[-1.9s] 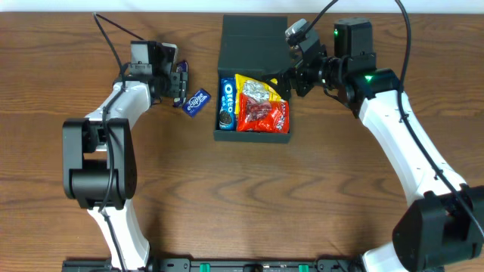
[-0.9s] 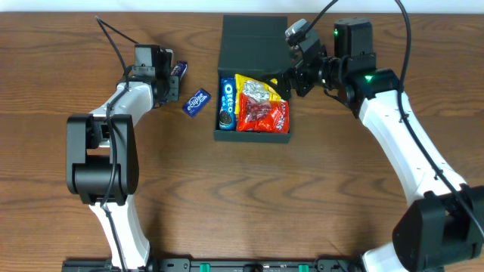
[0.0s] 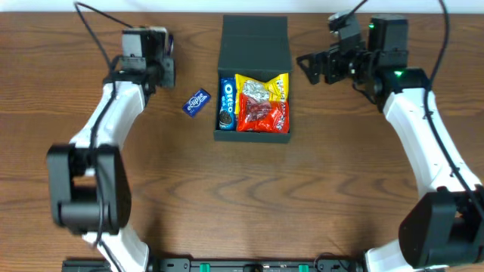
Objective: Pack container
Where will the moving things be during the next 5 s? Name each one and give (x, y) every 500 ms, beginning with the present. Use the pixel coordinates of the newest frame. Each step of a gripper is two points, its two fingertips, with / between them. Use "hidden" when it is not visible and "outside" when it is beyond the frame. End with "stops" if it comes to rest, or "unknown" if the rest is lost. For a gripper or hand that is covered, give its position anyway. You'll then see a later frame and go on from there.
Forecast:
Dairy Milk chocolate bar: (165, 58) (211, 70) (216, 82) (221, 94) (225, 104) stops
blue Eclipse gum pack: (196, 102) (196, 102) hidden hidden hidden (196, 102) (196, 102) hidden hidden hidden (237, 110)
left gripper: (171, 73)/(157, 71) (216, 83)/(203, 79) (219, 87)/(206, 83) (222, 91)/(209, 87) (219, 94)/(205, 90) (193, 91)/(174, 87) (203, 100)/(187, 93) (206, 90)/(191, 84) (210, 80)/(196, 75) (214, 70)/(200, 66) (245, 96)/(229, 92)
right gripper: (296, 59)/(312, 83) (312, 54)/(322, 79) stops

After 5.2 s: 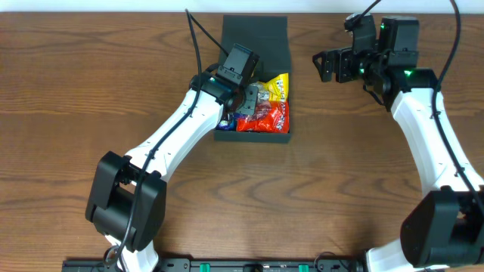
blue Eclipse gum pack: (237, 110) (233, 115) (233, 115) (233, 115) (233, 115) (233, 115) (233, 115) (232, 116) (230, 119) hidden hidden
dark green box with hinged lid: (253, 79) (253, 79) (253, 79) (253, 79) (253, 79) (253, 79) (253, 79) (252, 79) (249, 79) (248, 107) (248, 107)
left gripper: (251, 106)/(234, 102) (250, 100)/(231, 97) (215, 66)/(205, 69) (190, 38)/(187, 46) (203, 36)/(202, 42) (211, 48)/(209, 54) (217, 57)/(216, 62) (216, 51)/(215, 55) (209, 42)/(208, 46) (208, 28)/(208, 31) (201, 45)/(201, 48)
right gripper: (312, 57)/(322, 81) (312, 57)/(322, 81) (320, 53)/(326, 76) (323, 52)/(326, 72) (309, 57)/(312, 66) (300, 59)/(302, 66) (292, 60)/(294, 66) (290, 55)/(291, 64) (285, 49)/(287, 57) (285, 41)/(286, 45) (299, 42)/(300, 46)

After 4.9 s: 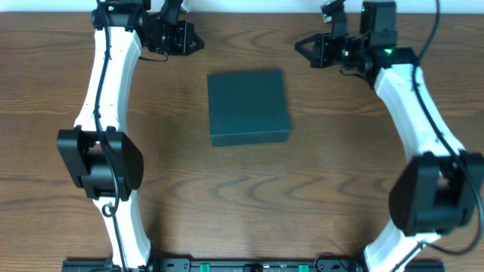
left gripper: (204, 43)/(204, 46) (187, 54)/(187, 57) (176, 114)/(175, 119) (180, 180)/(179, 184) (199, 202)/(198, 206) (214, 210)/(213, 215) (214, 209)/(213, 214) (176, 182)/(150, 180) (164, 174)/(138, 175) (158, 168)/(131, 170) (172, 168)/(141, 169)
right gripper: (295, 45)/(296, 48) (313, 29)/(315, 35) (298, 97)/(300, 101) (311, 179)/(312, 183) (313, 215)/(315, 220) (299, 219)/(317, 252) stops

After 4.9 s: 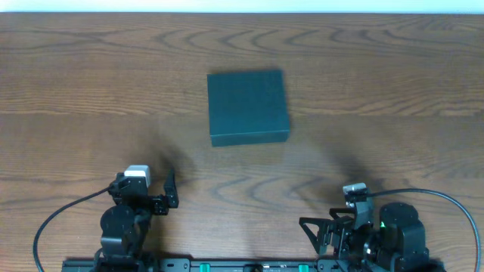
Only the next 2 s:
right gripper: (299, 218)/(317, 252) (301, 211)/(317, 245) (302, 204)/(316, 239) (304, 198)/(316, 234) (305, 199)/(317, 234)

